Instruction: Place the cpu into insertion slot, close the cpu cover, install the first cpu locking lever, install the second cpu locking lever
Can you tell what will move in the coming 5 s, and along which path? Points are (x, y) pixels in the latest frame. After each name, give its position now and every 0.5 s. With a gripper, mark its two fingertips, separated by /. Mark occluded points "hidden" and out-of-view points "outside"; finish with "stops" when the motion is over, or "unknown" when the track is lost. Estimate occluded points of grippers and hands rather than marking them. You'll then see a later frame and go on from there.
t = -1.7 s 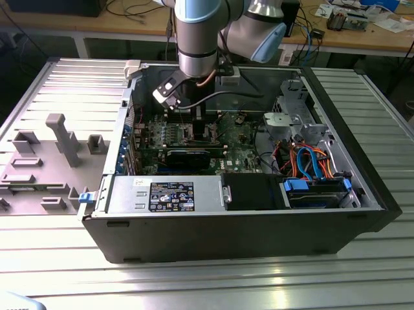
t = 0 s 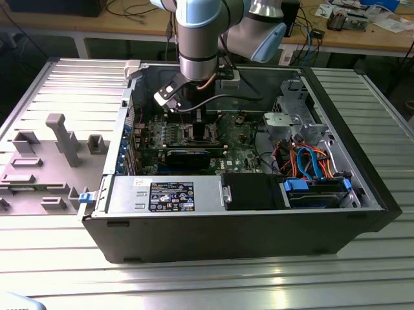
gripper: (198, 142)/(198, 130) (198, 142)/(198, 128) (199, 142)/(198, 128) (199, 141)/(198, 128) (199, 140)/(198, 126) (199, 139)/(198, 125) (199, 140)/(198, 126) (199, 137)/(199, 123) (199, 132)/(199, 121) (200, 124)/(199, 122) (200, 117)/(200, 117)

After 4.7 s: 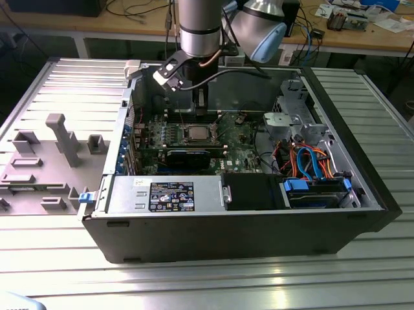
gripper: (200, 121)/(200, 121) (200, 114)/(200, 114) (200, 111)/(200, 111) (200, 111)/(200, 111) (200, 111)/(200, 111) (202, 111)/(202, 111) (204, 112)/(204, 111) (206, 112)/(206, 112) (209, 112)/(209, 112) (210, 112)/(210, 112) (212, 112)/(212, 112)

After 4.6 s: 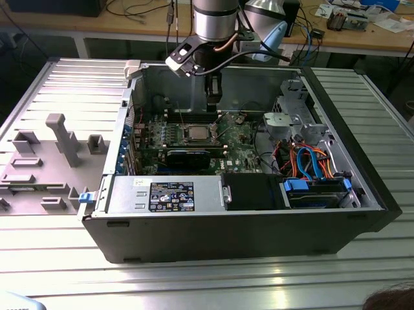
gripper: (211, 112)/(211, 112) (213, 112)/(213, 112) (214, 112)/(214, 112) (215, 112)/(215, 112) (216, 112)/(216, 112) (218, 112)/(218, 112) (219, 112)/(219, 112) (220, 113)/(220, 112) (222, 113)/(222, 112) (225, 113)/(225, 113) (226, 113)/(226, 113)

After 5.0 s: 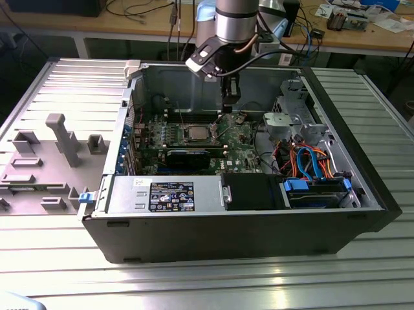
gripper: (226, 113)/(226, 113) (228, 113)/(228, 113) (230, 113)/(230, 113) (233, 113)/(233, 113) (234, 113)/(234, 113) (236, 113)/(236, 113) (238, 113)/(238, 113) (240, 114)/(240, 113) (241, 114)/(241, 114) (240, 116)/(240, 116) (240, 118)/(240, 118)

